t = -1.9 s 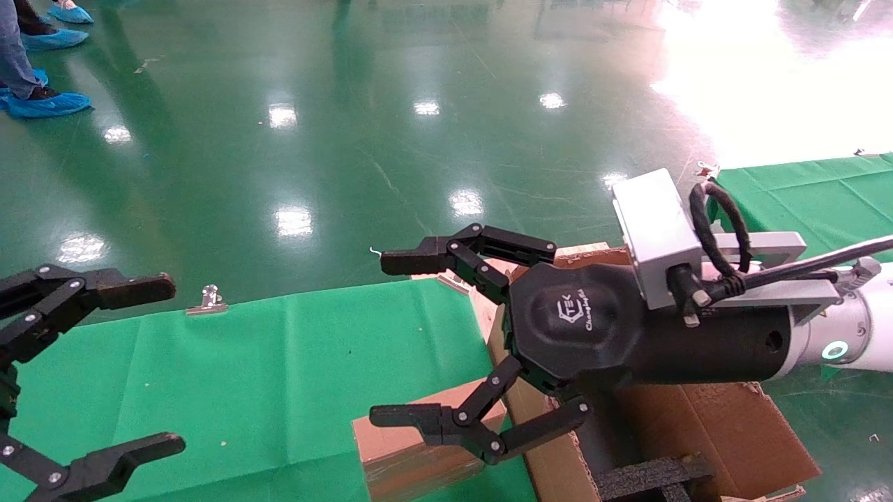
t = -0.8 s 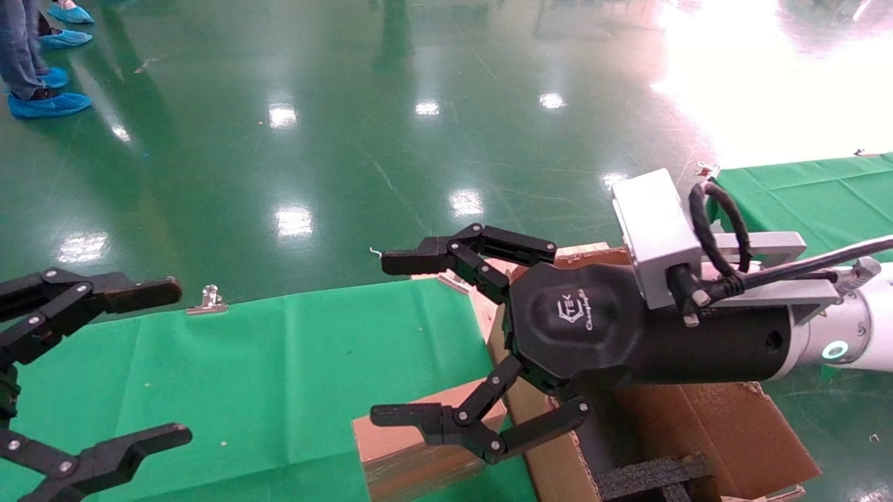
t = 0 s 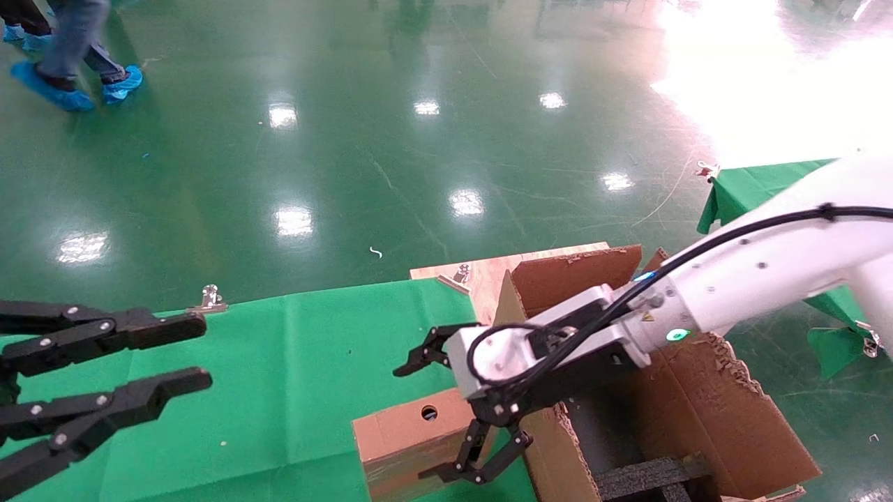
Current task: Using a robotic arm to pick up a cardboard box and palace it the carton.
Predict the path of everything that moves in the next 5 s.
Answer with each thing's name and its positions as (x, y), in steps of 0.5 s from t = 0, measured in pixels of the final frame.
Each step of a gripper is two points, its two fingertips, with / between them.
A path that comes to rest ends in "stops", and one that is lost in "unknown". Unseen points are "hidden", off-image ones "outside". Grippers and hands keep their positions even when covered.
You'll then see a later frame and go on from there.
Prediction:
small brown cardboard box: (428, 442) (428, 442) (428, 442) (428, 442) (428, 442) (430, 441) (433, 330) (442, 251) (523, 244) (625, 274) (687, 286)
robot's left gripper: (95, 414)/(92, 354) (100, 390)/(99, 374) (100, 386)/(99, 378) (98, 400)/(97, 365) (84, 436)/(82, 340) (64, 466)/(63, 324) (58, 474)/(58, 321) stops
robot's right gripper: (422, 468)/(401, 387) (439, 465)/(411, 398) (450, 452)/(417, 392) (447, 451)/(417, 395) (438, 444)/(418, 407) (431, 427)/(420, 406) (439, 316)/(430, 294) (455, 243)/(447, 221) (544, 233)/(537, 212) (661, 257)/(657, 237) (687, 262)/(692, 246)

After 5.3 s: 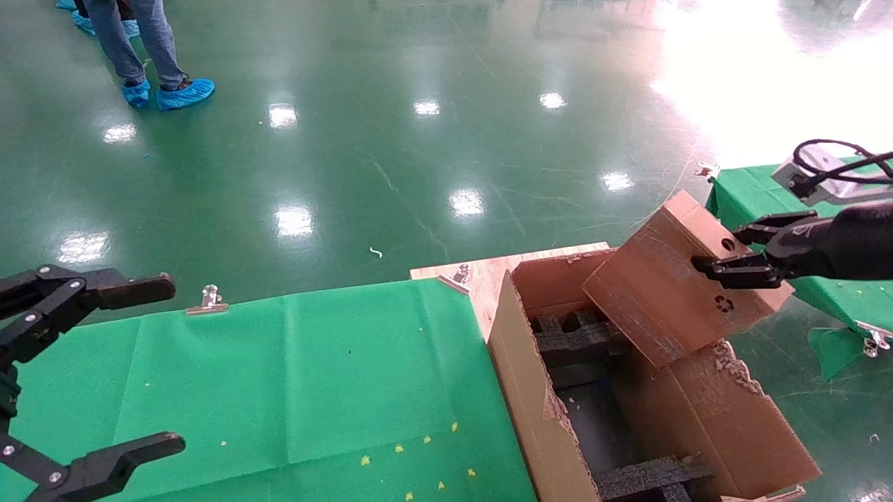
small brown cardboard box: (687, 279) (685, 319) (688, 316) (690, 325) (706, 334) (711, 341) (702, 352) (694, 363) (682, 376) (671, 388) (664, 397)
robot's right gripper: (697, 264)/(706, 252) (700, 294)/(712, 287) (701, 293)/(712, 286) (706, 301)/(717, 295) (724, 310)/(737, 306) (719, 320)/(733, 316) (709, 331)/(722, 326) (696, 336)/(709, 332) (682, 352)/(694, 348) (667, 365)/(678, 361) (657, 381)/(667, 377)

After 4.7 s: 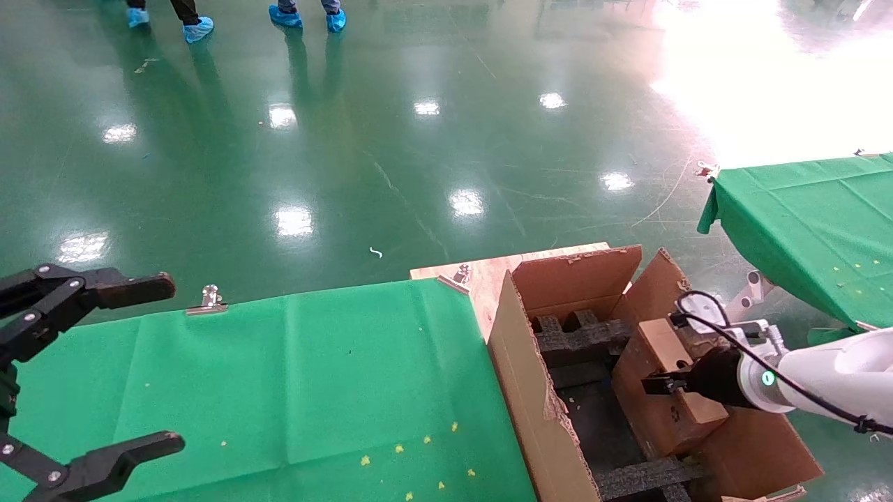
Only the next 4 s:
small brown cardboard box: (667, 392) (663, 400) (661, 402) (656, 404) (639, 409) stops
robot's right gripper: (662, 371)/(673, 367) (654, 387)/(664, 384) (651, 392)/(662, 388) (648, 391)/(669, 385) (643, 383)/(679, 372) (620, 307)/(665, 296) (563, 222)/(608, 216) (550, 217)/(595, 212) (514, 251)/(556, 238)

